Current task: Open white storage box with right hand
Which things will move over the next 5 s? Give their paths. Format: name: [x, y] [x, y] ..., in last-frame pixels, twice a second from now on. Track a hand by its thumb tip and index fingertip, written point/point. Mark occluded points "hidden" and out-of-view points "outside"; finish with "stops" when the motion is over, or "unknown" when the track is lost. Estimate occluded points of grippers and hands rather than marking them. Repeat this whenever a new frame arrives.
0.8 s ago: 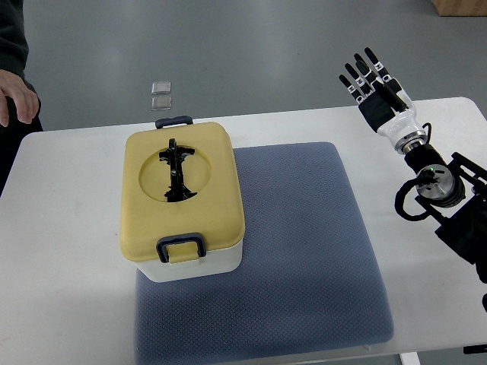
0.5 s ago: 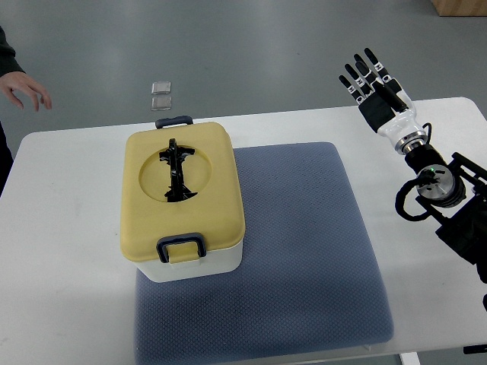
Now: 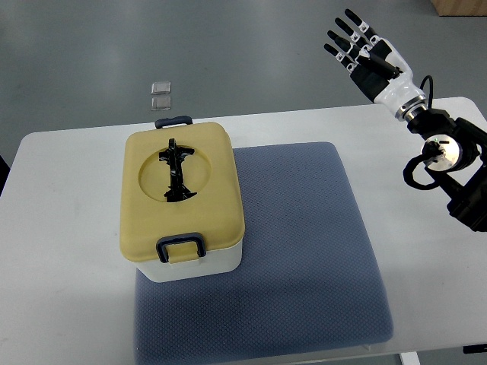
yellow lid with black handle: [181, 190] [181, 190] [181, 190] [181, 190] [181, 190] [193, 171] [224, 122] [250, 157] [275, 192] [299, 226] [299, 226]
right robot hand: [360, 59]/[347, 11] [282, 96]/[247, 36] [238, 124]/[191, 63] [207, 149]/[155, 90] [181, 166]/[133, 115] [175, 147]/[140, 114] [208, 86]/[191, 72] [240, 129]/[216, 103] [273, 173]/[241, 135] [304, 215]/[266, 166] [362, 118]/[335, 54]

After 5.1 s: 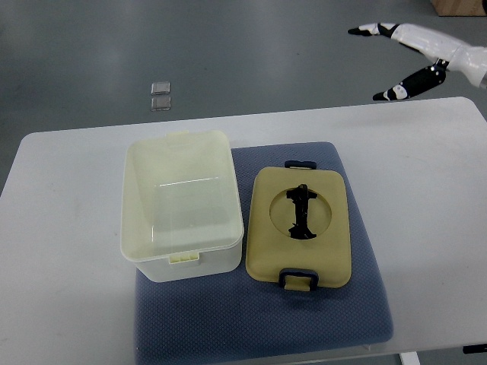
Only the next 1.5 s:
right robot hand: [374, 97]/[349, 31] [407, 83]/[390, 41] [417, 77]/[405, 48] [402, 81]/[391, 49]

